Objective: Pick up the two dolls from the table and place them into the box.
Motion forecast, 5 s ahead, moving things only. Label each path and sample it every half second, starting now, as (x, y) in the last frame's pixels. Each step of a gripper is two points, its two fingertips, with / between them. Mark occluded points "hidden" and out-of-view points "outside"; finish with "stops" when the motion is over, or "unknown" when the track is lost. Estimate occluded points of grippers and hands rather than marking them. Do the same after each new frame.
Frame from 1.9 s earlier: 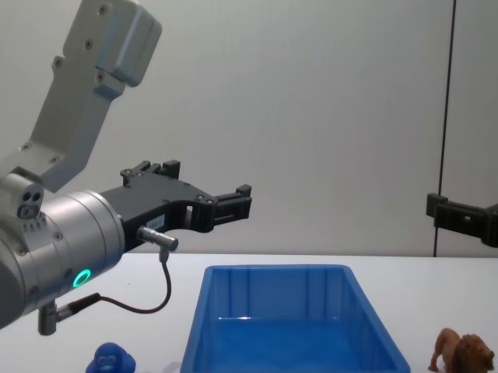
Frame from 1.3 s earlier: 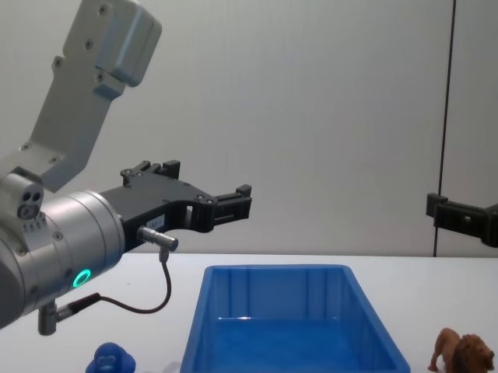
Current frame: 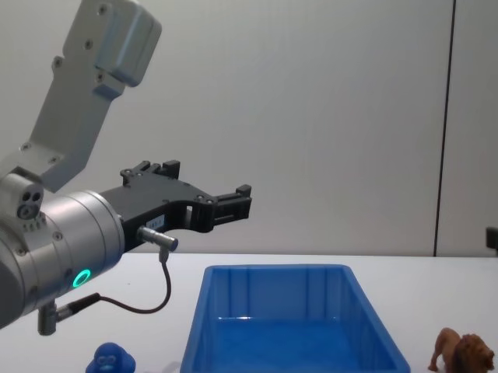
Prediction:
pink toy pig: hidden hidden hidden hidden hidden hidden hidden hidden (396, 224) (313, 347) (243, 365)
robot's right gripper: (489, 241)/outside outside outside outside outside outside outside (472, 245)/(492, 240) (384, 234)/(402, 227) (326, 263)/(354, 251) (325, 259)/(377, 238)

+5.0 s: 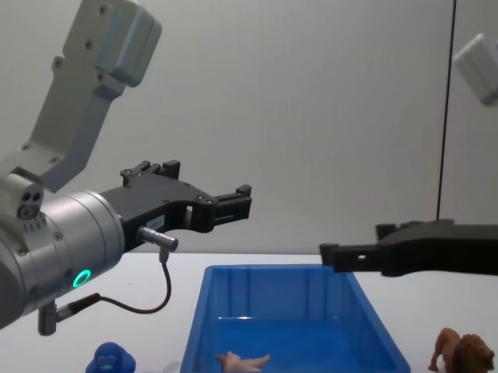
brown toy lion: (462, 355) (462, 355) (462, 355) (462, 355) (460, 344) (456, 326) (453, 308) (411, 211) (367, 216) (321, 319) (304, 360)
robot's right gripper: (325, 259)/(377, 238) (383, 263)/(435, 242) (431, 301)/(481, 277) (449, 349)/(496, 321) outside/(489, 349) outside/(475, 361) (442, 317)/(465, 307) (400, 219)/(424, 213) (356, 226)/(380, 219) (327, 271)/(371, 253) (348, 254)/(401, 234)

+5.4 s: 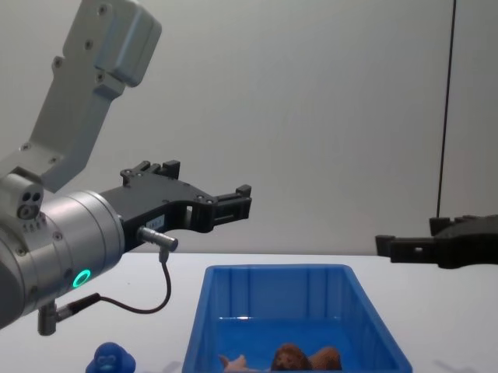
blue toy monkey: (111, 363) (111, 363) (111, 363) (111, 363) (111, 363) (111, 363) (113, 362) (113, 359) (121, 292) (199, 299) (274, 314)
robot's left gripper: (173, 167)/(240, 191) (164, 175)/(231, 199) (130, 214)/(199, 239) (104, 264)/(170, 291) (85, 302)/(146, 331) (91, 324)/(148, 353) (101, 343)/(144, 365) (107, 353)/(130, 365) (121, 286)/(138, 296) (191, 207)/(203, 215) (260, 173)/(291, 194)
robot's right gripper: (381, 250)/(430, 231) (398, 249)/(446, 230) (404, 249)/(451, 230) stops

